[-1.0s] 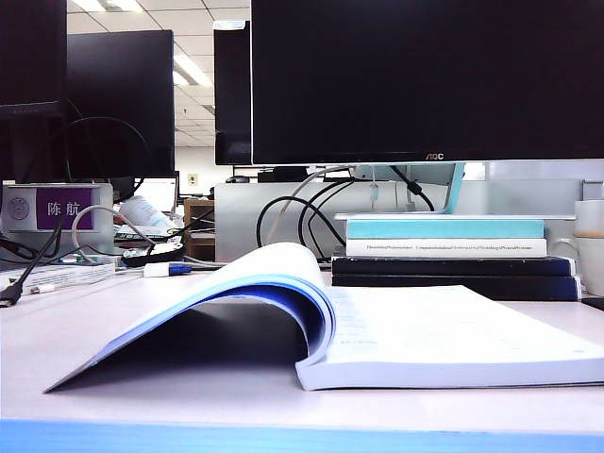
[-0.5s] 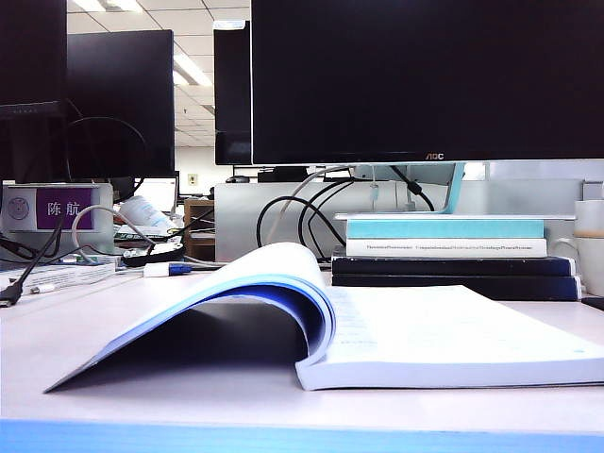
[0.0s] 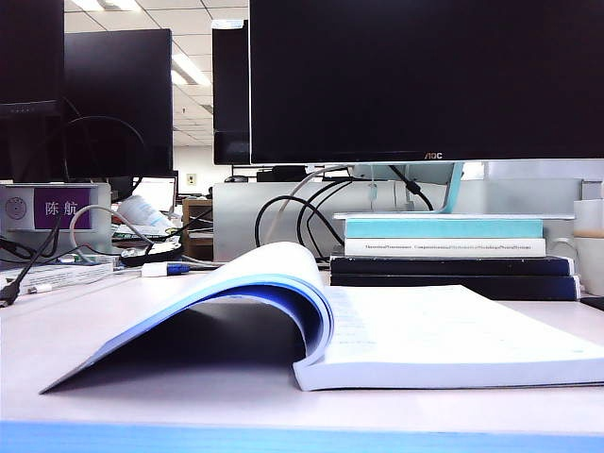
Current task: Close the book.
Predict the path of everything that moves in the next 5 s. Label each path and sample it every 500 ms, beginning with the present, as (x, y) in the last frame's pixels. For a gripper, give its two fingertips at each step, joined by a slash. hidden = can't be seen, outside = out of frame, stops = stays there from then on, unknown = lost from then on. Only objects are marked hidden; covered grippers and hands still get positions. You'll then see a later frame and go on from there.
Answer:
blue paperback book: (338, 325) (338, 325) (338, 325) (338, 325) (338, 325) (338, 325) (340, 324) (357, 316) (385, 318) (427, 331) (428, 331)
robot's left gripper: outside outside outside (50, 36)/(50, 36) (140, 112)/(140, 112) (193, 233)/(193, 233) (252, 351)/(252, 351) (195, 312)/(195, 312) (334, 170)/(334, 170) (306, 143)/(306, 143) (157, 22)/(157, 22)
robot's right gripper: outside outside outside (561, 94)/(561, 94) (534, 118)/(534, 118) (536, 126)/(536, 126) (517, 117)/(517, 117) (513, 115)/(513, 115) (516, 122)/(516, 122) (537, 143)/(537, 143) (538, 133)/(538, 133)

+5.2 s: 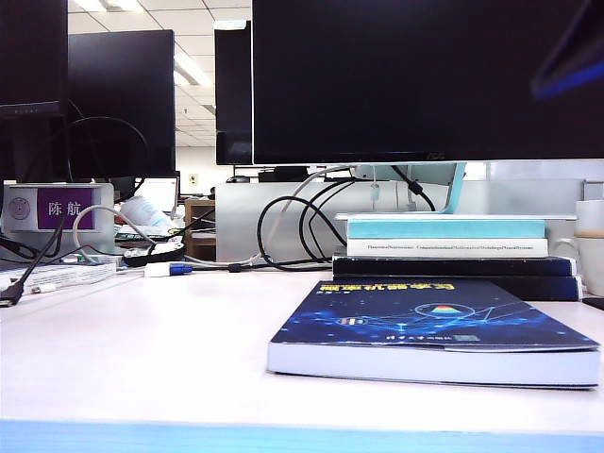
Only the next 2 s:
robot's right gripper: (538, 95)/(538, 95) outside outside outside outside

